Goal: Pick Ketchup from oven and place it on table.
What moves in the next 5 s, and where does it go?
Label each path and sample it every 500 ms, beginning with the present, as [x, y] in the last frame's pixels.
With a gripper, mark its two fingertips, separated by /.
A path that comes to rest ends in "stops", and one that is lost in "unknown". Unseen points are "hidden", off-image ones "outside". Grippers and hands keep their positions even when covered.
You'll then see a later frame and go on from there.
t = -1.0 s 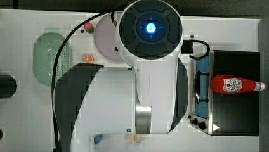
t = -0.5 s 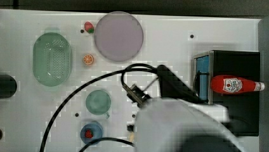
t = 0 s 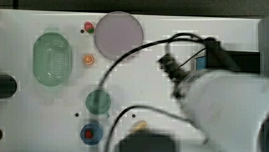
red ketchup bottle: hidden hidden hidden [235, 85] [234, 83] [235, 82] [231, 68] [180, 49] hidden hidden hidden
gripper: [191, 96]/[169, 68] [236, 95]/[227, 70] [254, 100]/[251, 77] [238, 97]/[238, 75] [234, 91]/[234, 75] [237, 91]/[235, 75] [238, 81]/[231, 65] [193, 56]/[177, 44] [147, 73]/[132, 67] [144, 85]/[130, 79] [148, 88]/[136, 82]

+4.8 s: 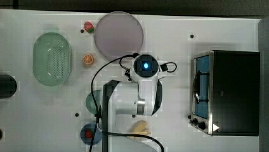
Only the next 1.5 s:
gripper: [147, 85]/[135, 79] [151, 94]/[138, 87] [151, 95]/[137, 84] [168, 72]/[150, 52]

